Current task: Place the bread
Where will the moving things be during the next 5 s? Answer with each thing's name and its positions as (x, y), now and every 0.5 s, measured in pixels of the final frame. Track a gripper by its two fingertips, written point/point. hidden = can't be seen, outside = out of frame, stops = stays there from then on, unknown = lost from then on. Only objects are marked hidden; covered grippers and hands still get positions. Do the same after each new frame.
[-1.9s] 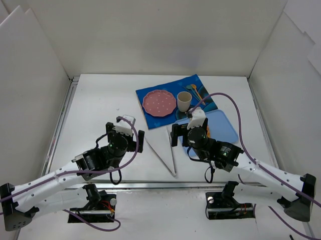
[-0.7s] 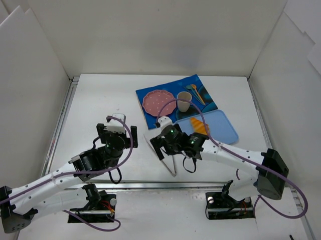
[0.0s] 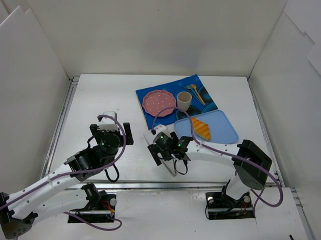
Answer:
metal tongs: (164, 152) (164, 152) (163, 152) (162, 152) (165, 149) (175, 140) (189, 135) (204, 134) (205, 131) stops
right gripper: (151, 149)/(174, 134) (151, 149)/(174, 135) (150, 149)/(173, 136) (151, 148)/(171, 137) (156, 145)/(173, 136) (166, 137)/(183, 129) (180, 131)/(199, 124) (197, 128)/(220, 121) (199, 122)/(221, 118) (197, 121)/(218, 118) (197, 121)/(217, 118)

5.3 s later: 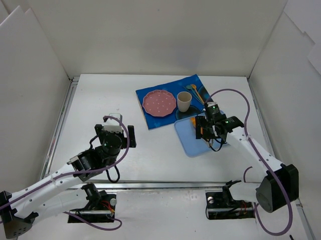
metal tongs: (203, 129) (202, 129) (202, 130) (205, 130) (191, 115) (164, 100) (162, 105) (162, 105) (164, 104) (166, 105) (164, 128)
croissant bread: (201, 128) (201, 128) (201, 127) (203, 124) (183, 101) (159, 92) (160, 102) stops
right gripper: (198, 121)/(216, 118) (197, 121)/(215, 118) (200, 122)/(213, 119) (204, 121)/(217, 119) (191, 107)/(204, 102) (161, 89)/(173, 87) (158, 95)/(169, 92) (158, 95)/(169, 92) (158, 94)/(173, 90) (158, 95)/(176, 90) (156, 122)/(176, 114)

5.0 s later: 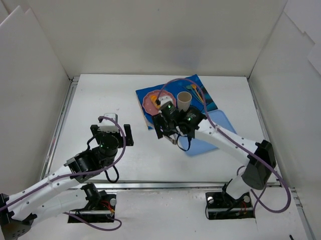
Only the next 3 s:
metal tongs: (164, 127) (165, 145) (163, 148) stops
right gripper: (155, 120)/(176, 113) (156, 140)/(176, 129) (155, 143)/(174, 133) (154, 146)/(173, 135) (155, 138)/(177, 128) (156, 129)/(183, 119) (174, 127)/(204, 119)

